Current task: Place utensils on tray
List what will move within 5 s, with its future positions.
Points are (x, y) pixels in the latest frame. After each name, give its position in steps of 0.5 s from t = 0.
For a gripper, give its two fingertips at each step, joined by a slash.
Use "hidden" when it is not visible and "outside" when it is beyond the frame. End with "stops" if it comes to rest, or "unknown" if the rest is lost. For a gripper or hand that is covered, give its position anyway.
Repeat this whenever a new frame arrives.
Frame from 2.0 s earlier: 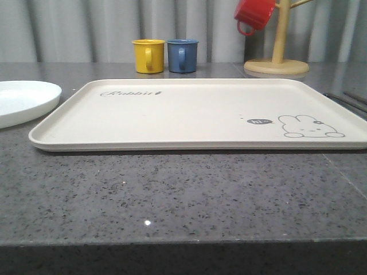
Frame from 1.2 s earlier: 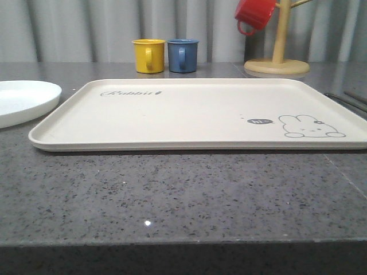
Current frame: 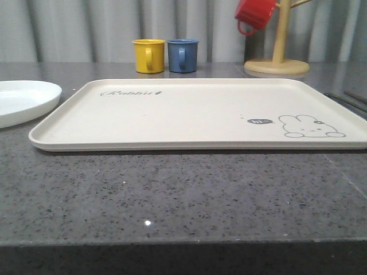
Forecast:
white plate: (11, 103) (11, 103) (11, 103) (11, 103) (13, 101) (30, 85) (94, 40) (140, 60) (143, 96) (144, 112) (144, 112)
left gripper: outside outside outside outside outside outside (40, 30)/(33, 35) (87, 47)/(77, 52) (100, 78)/(79, 86) (116, 43)/(87, 49) outside

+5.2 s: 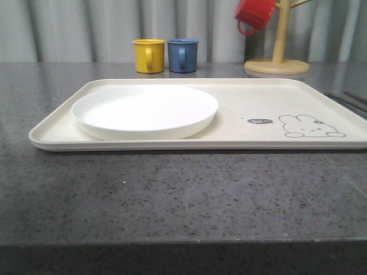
metal fork: (353, 105) (353, 105) (353, 105) (353, 105) (353, 93) (347, 71) (290, 78) (251, 109) (253, 114) stops
right gripper: outside outside outside (347, 109)/(356, 111) (350, 97)/(359, 100) (342, 73)/(351, 77) (273, 76)/(282, 78) (232, 103)/(246, 104) outside outside outside

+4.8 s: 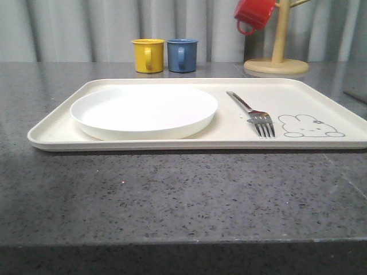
pair of metal chopsticks: (360, 99) (360, 99) (360, 99) (352, 95) (302, 82) (283, 114) stops
right gripper: outside outside outside outside (299, 82)/(310, 85) (275, 112)/(292, 116) (278, 104)/(305, 108) outside outside outside (307, 81)/(316, 84)

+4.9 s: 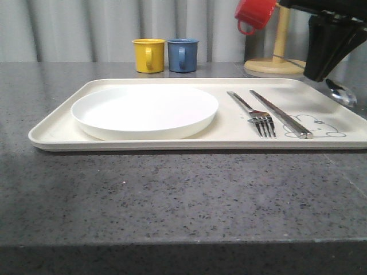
metal spoon: (322, 81) (311, 112) stops
right gripper: (309, 77)/(317, 80) (299, 108)/(307, 111) (301, 59)/(321, 63) outside outside outside outside outside outside outside outside

